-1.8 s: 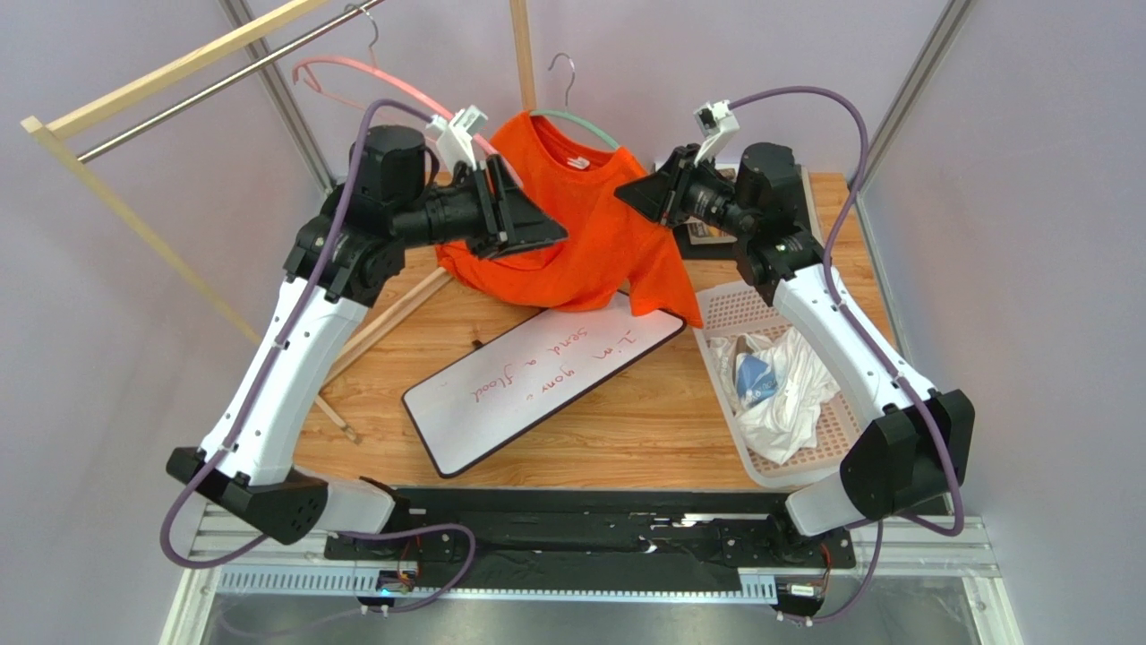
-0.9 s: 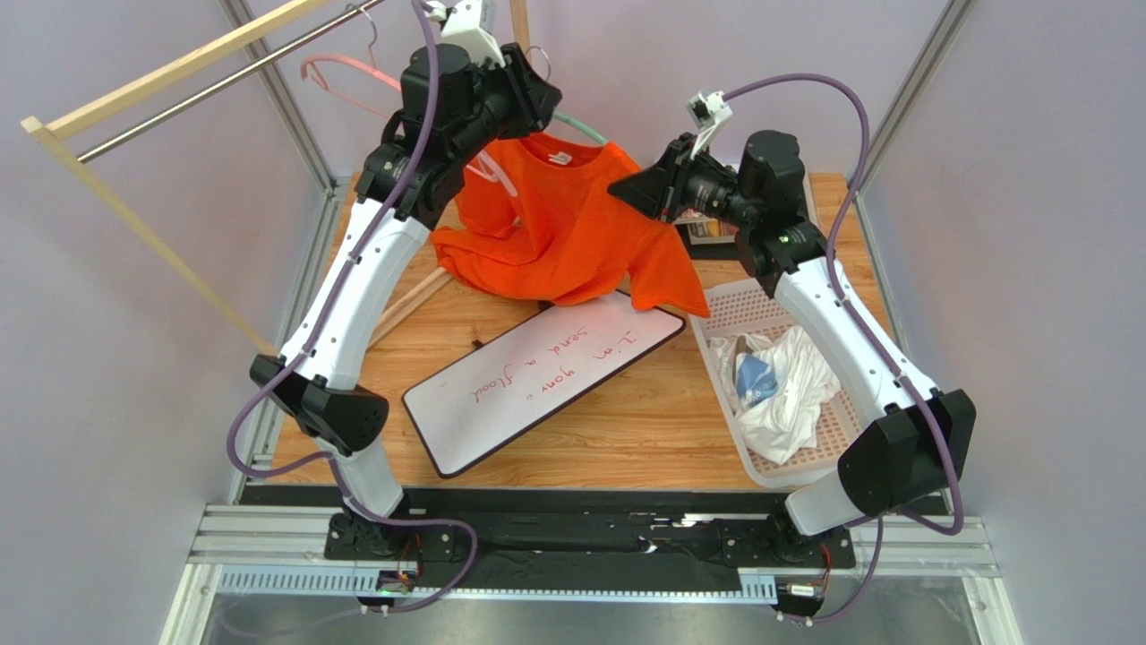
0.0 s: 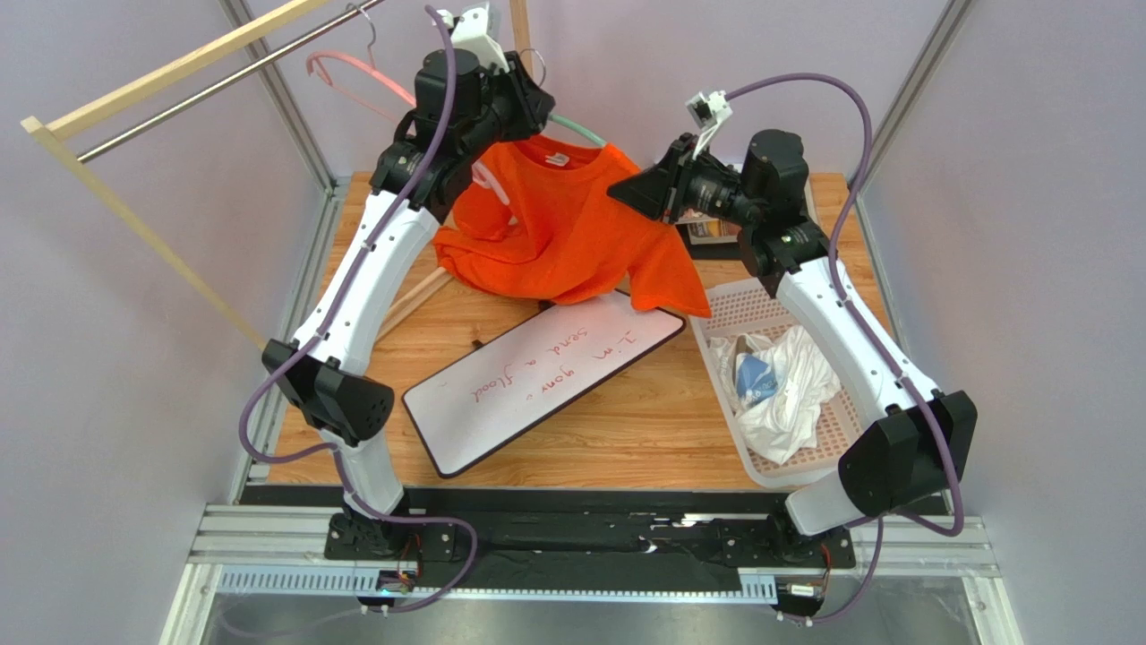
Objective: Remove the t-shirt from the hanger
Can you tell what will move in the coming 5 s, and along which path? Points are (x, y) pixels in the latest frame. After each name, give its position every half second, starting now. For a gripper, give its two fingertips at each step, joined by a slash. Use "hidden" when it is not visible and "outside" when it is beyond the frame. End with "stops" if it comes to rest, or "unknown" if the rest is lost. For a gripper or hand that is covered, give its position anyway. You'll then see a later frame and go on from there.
orange t-shirt: (569, 226) (568, 221) (558, 206) (557, 203) (556, 199) (555, 199) (565, 210) (570, 208) (576, 223) (579, 228) (579, 235)
green hanger: (539, 150) (531, 143) (520, 123) (516, 116) (506, 113) (510, 117) (537, 134) (550, 142) (564, 161) stops
robot's left gripper: (543, 101)/(552, 100) (531, 94)/(531, 94) (512, 70)/(512, 70) (504, 65)/(504, 65) (494, 67)/(494, 67) (489, 68)/(489, 68) (520, 91)/(520, 91) (541, 98)/(541, 98) (564, 133)/(564, 133) (568, 122)/(568, 122) (566, 115)/(566, 115)
robot's right gripper: (610, 187)/(613, 185) (607, 186)/(620, 176) (625, 192)/(656, 175) (669, 190)/(669, 190) (730, 224)/(730, 224) (681, 198)/(715, 195) (616, 159)/(658, 135) (631, 163)/(681, 130) (637, 157)/(682, 114) (624, 172)/(648, 139) (619, 162)/(620, 160)

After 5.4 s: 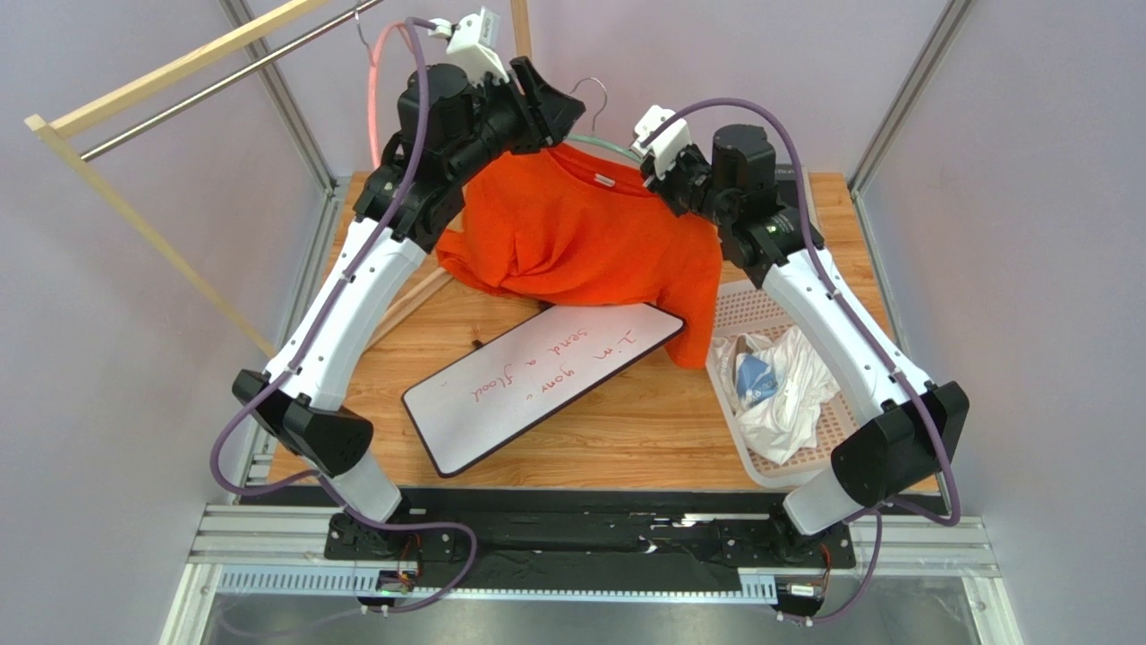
orange t-shirt: (585, 237) (587, 226) (589, 224) (589, 222) (589, 231) (579, 228) (568, 222) stops
green hanger: (584, 168) (591, 151) (591, 147) (593, 147) (582, 154) (577, 152) (571, 156) (568, 161) (564, 160) (566, 147) (569, 132)
robot's left gripper: (559, 108)/(581, 104) (534, 136)/(553, 128) (542, 144)/(564, 132) (554, 130)/(554, 130) (598, 141)/(598, 141) (552, 141)/(573, 132) (576, 73)/(593, 68) (591, 86)/(607, 82) (596, 77)/(596, 77) (580, 61)/(580, 61) (570, 45)/(570, 45)
robot's right gripper: (648, 170)/(649, 169) (660, 154)/(662, 152) (661, 150)/(663, 148) (660, 152)/(662, 150) (641, 156)/(643, 154) (636, 154)/(637, 152) (633, 157)/(635, 155) (629, 163)/(631, 161) (626, 171)/(650, 148) (670, 211)/(726, 181) (662, 274)/(692, 254)

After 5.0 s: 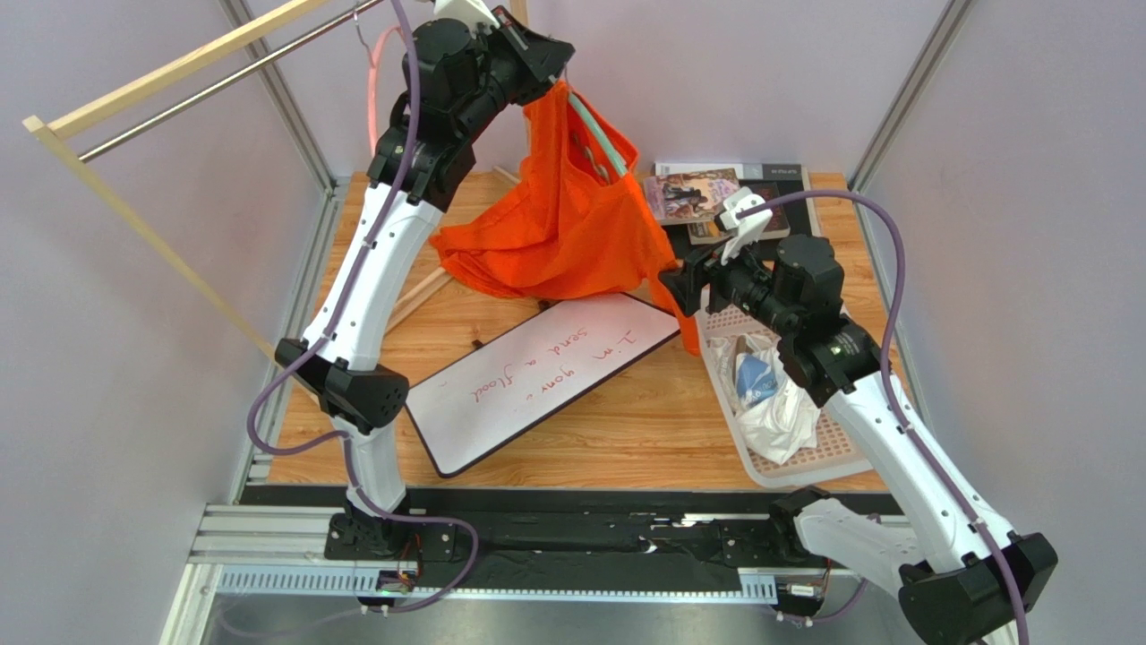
orange t-shirt: (568, 217) (573, 217) (590, 222) (565, 210) (551, 216) (545, 223) (544, 227) (547, 229) (555, 221) (566, 215) (570, 214)
green hanger: (569, 133) (561, 124) (566, 125) (565, 127) (560, 134) (557, 143) (563, 155) (570, 156) (584, 151) (622, 142) (619, 148)
pink hanger: (389, 131) (373, 124) (376, 127) (389, 130) (398, 127) (401, 121) (401, 110) (395, 106) stops
robot's left gripper: (570, 46)/(570, 46) (546, 35)/(546, 35) (517, 27)/(517, 27) (525, 20)/(525, 20) (526, 29)/(526, 29) (532, 37)/(532, 37) (553, 47)/(553, 47) (569, 53)/(569, 53) (552, 57)/(588, 45) (558, 81)/(595, 75) (595, 129)/(630, 129)
robot's right gripper: (662, 274)/(694, 253) (684, 274)/(684, 274) (753, 267)/(753, 267) (700, 227)/(700, 227) (625, 185)/(651, 181) (634, 210)/(673, 205) (588, 200)/(626, 176) (587, 229)/(601, 220) (623, 215)/(628, 213) (659, 215)/(663, 214) (661, 220)/(665, 219)

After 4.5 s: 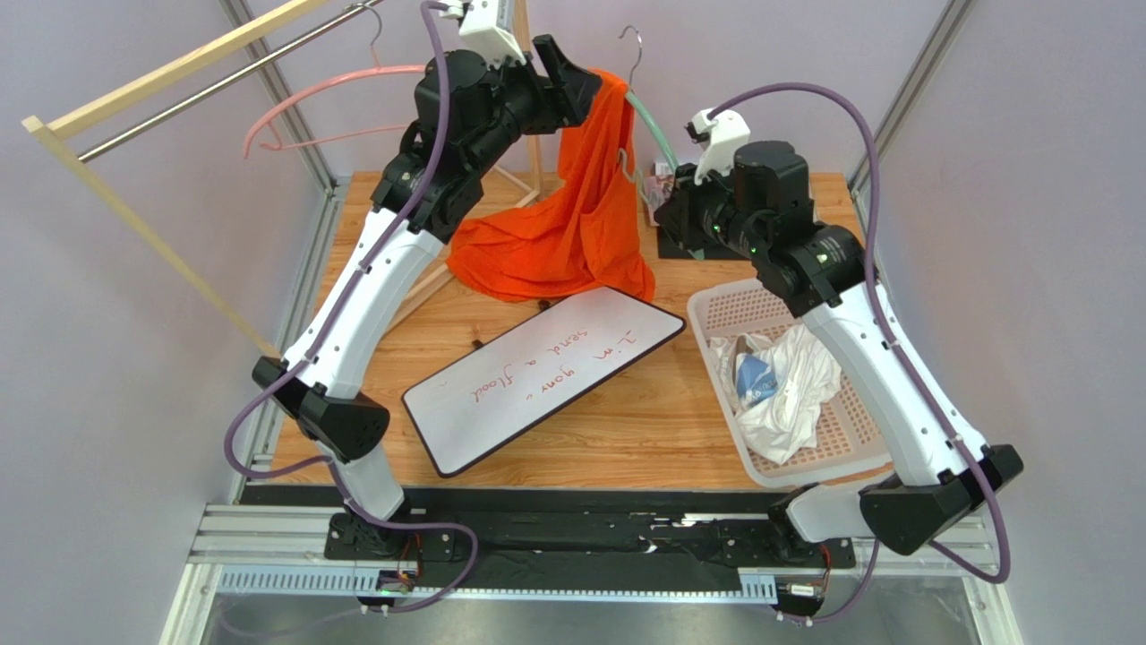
orange t-shirt: (566, 215) (570, 214) (572, 216) (562, 220) (559, 230) (548, 238) (541, 248) (539, 255) stops
green hanger: (623, 142) (619, 148) (624, 166) (663, 178) (665, 118) (581, 101) (514, 69) (478, 42) (451, 45) (428, 48) (426, 66)
pink hanger: (381, 106) (388, 106) (393, 104) (398, 107) (402, 110) (404, 115) stops
robot's left gripper: (562, 83)/(599, 79) (596, 129)/(630, 129) (606, 126)/(606, 126) (579, 93)/(579, 93) (580, 126)/(580, 126) (539, 147)/(539, 147) (540, 187)/(540, 187) (535, 195)/(535, 195) stops
robot's right gripper: (660, 215)/(664, 213) (661, 221)/(665, 220) (670, 240)/(674, 238) (704, 283)/(708, 281) (721, 233)/(726, 231) (626, 194)/(630, 192) (564, 138)/(567, 136) (539, 122)/(541, 120) (514, 127)/(517, 125) (498, 132)/(501, 130) (488, 139)/(506, 125)

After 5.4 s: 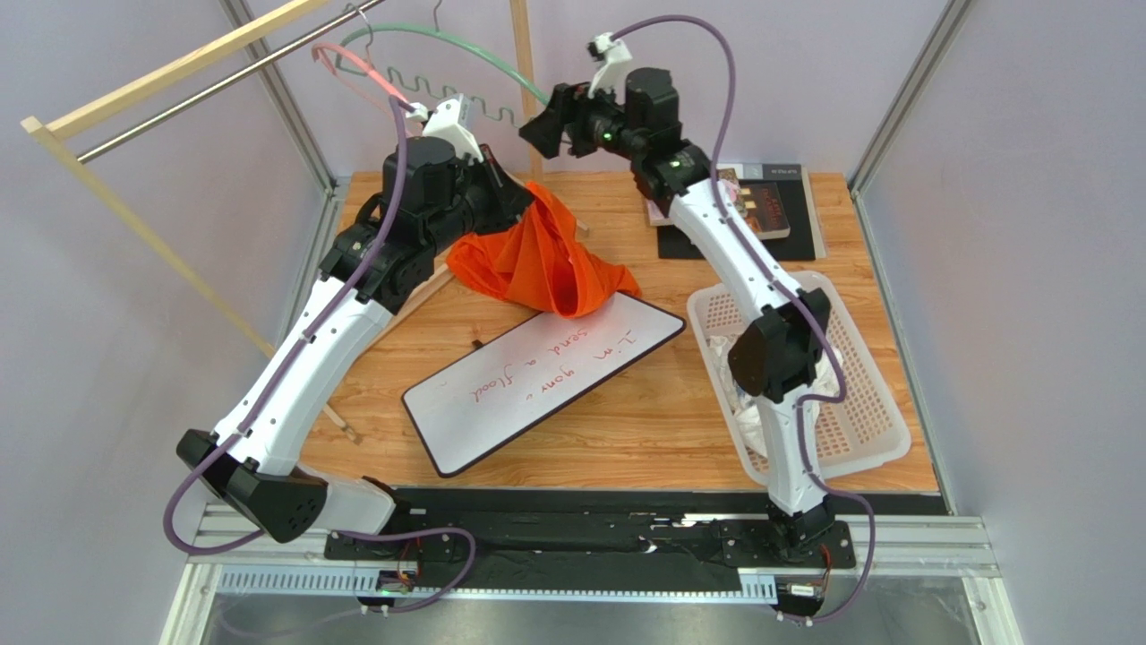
orange t-shirt: (539, 258) (544, 248) (550, 240) (563, 232) (632, 198) (792, 185) (874, 288) (829, 345) (785, 361) (778, 379) (775, 382)
robot's left gripper: (532, 196)/(532, 196) (564, 182)/(564, 182) (592, 159)/(592, 159) (596, 152)/(596, 152) (580, 153)/(590, 147) (580, 160)/(591, 155) (583, 163)/(594, 159) (580, 170)/(591, 167) (570, 170)/(581, 167) (569, 179)/(581, 176) (555, 203)/(567, 200)
robot's right gripper: (525, 130)/(558, 121) (588, 189)/(626, 176) (575, 245)/(614, 225) (586, 210)/(588, 209) (669, 105)/(669, 105) (833, 50)/(833, 50) (993, 150)/(993, 150) (843, 195)/(843, 195) (854, 305)/(854, 305) (787, 361)/(787, 361) (775, 384)/(778, 385)

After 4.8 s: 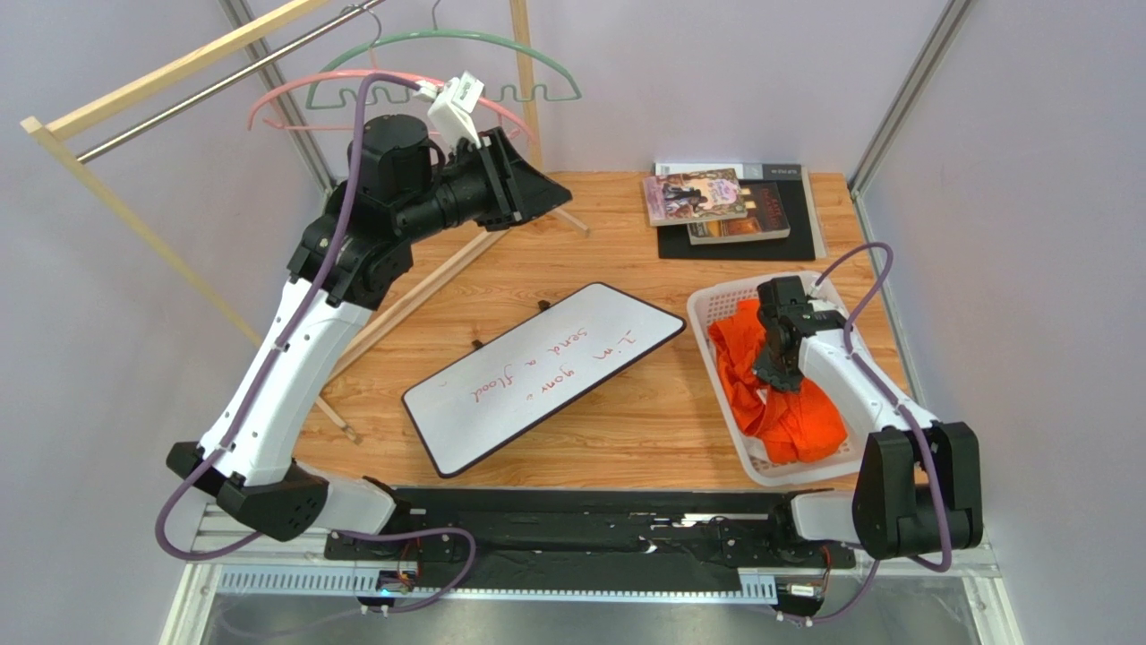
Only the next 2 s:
robot's left gripper: (559, 196)/(570, 193) (554, 230)/(566, 228) (520, 307)/(532, 307) (484, 350)/(494, 355) (469, 359)/(477, 368)
robot's right gripper: (773, 386)/(773, 386) (767, 364)/(817, 390) (744, 303)/(797, 328) (705, 320)/(741, 332) (732, 345)/(769, 360)

